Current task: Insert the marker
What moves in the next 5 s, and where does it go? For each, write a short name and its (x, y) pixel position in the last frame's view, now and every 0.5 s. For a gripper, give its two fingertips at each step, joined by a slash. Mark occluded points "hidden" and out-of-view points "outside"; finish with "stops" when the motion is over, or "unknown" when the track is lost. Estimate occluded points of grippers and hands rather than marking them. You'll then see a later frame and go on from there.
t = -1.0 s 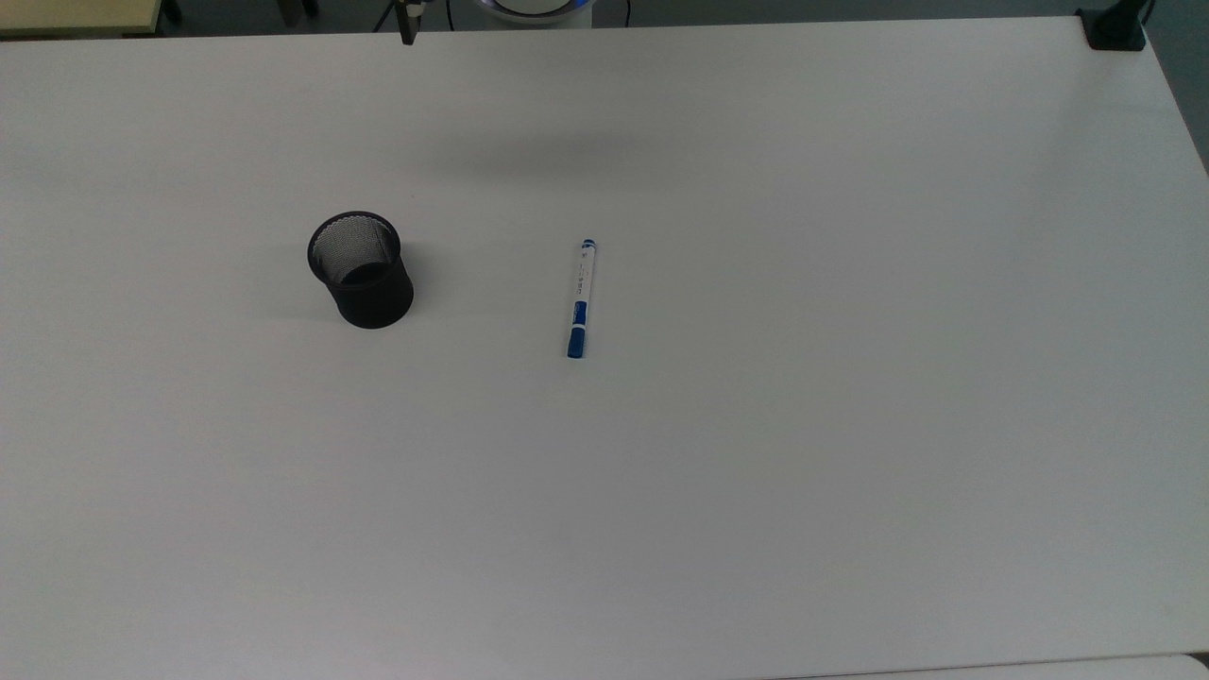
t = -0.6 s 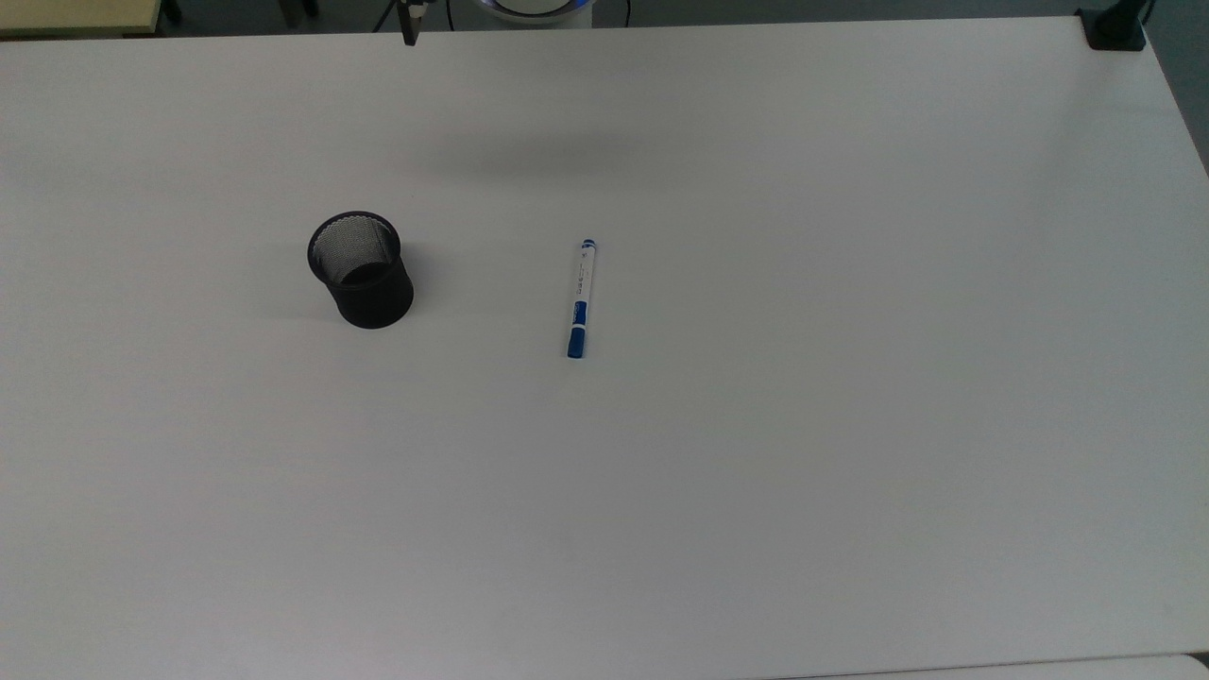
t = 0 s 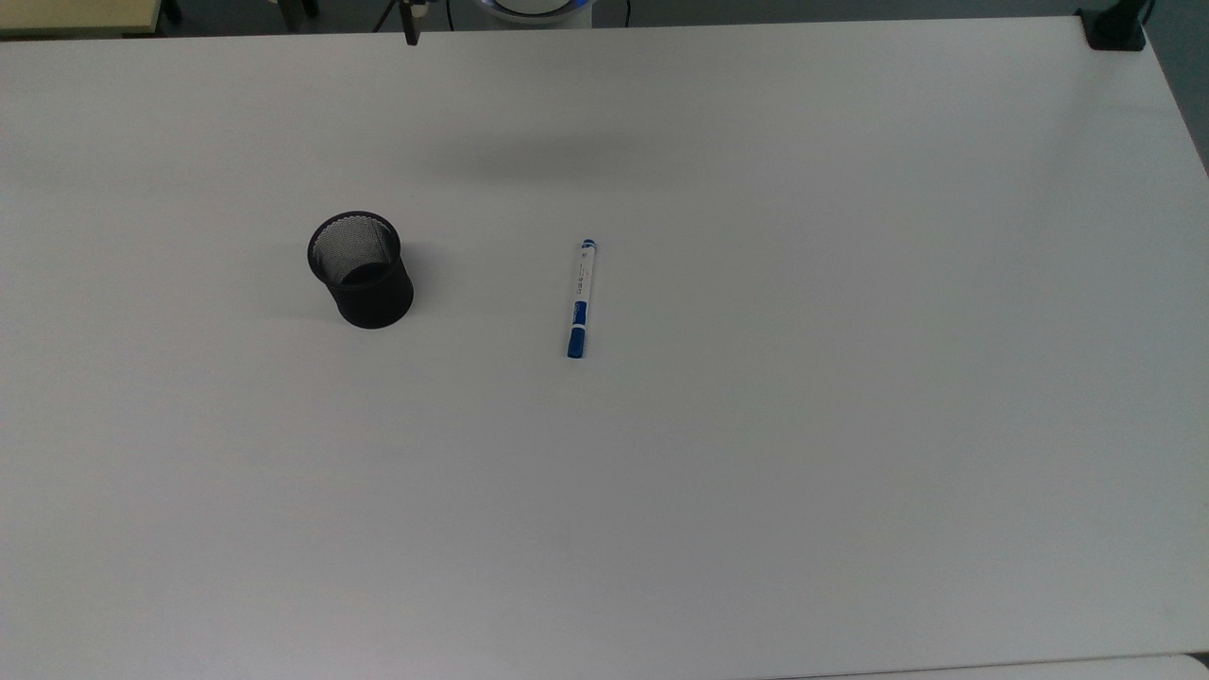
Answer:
blue and white marker: (582, 298) (582, 298) (582, 298) (582, 298) (582, 298) (582, 299) (570, 292) (489, 256) (332, 199) (325, 233) (341, 269)
gripper: (302, 27)/(409, 38) (352, 83)/(456, 76) (437, 201)/(530, 207) (491, 296)/(567, 306) (524, 336)/(573, 345) (555, 343)/(593, 350) (569, 348)/(584, 351) (475, 283)/(492, 287) (318, 230)/(337, 233) (308, 265)/(326, 268) (334, 311)/(351, 313)

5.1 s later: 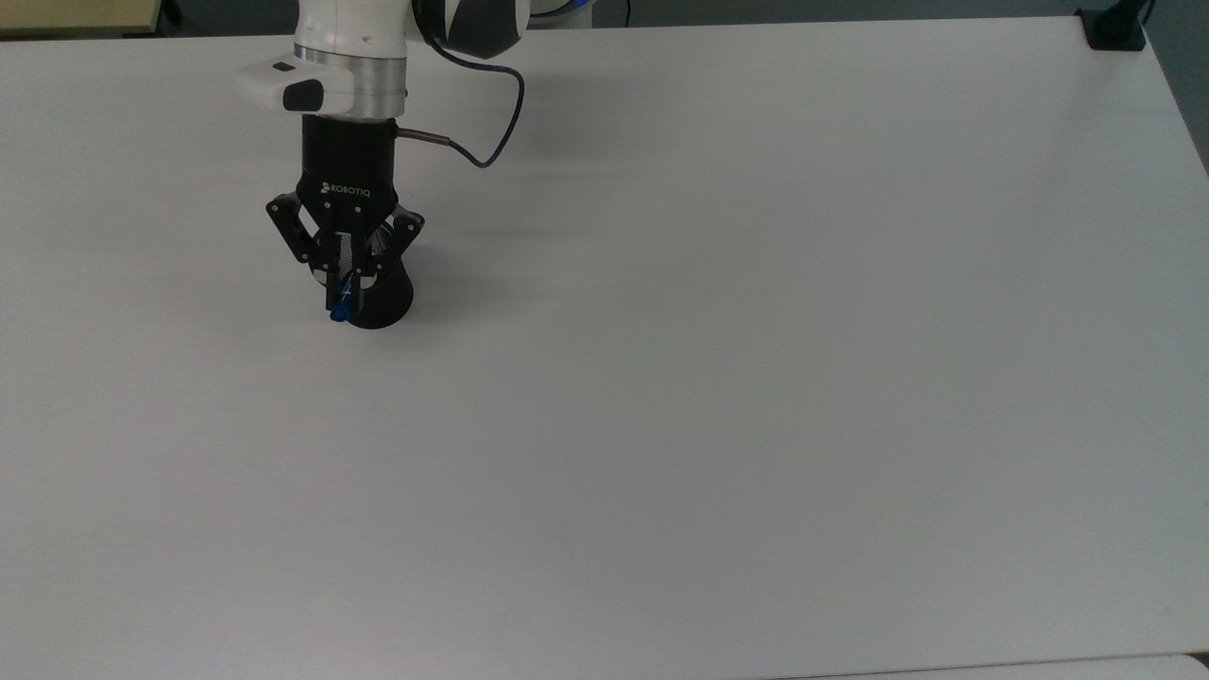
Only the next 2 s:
gripper: (335, 312)/(353, 314) (304, 300)/(350, 307) (259, 240)/(356, 258) (262, 69)/(363, 87) (356, 8)/(459, 18)

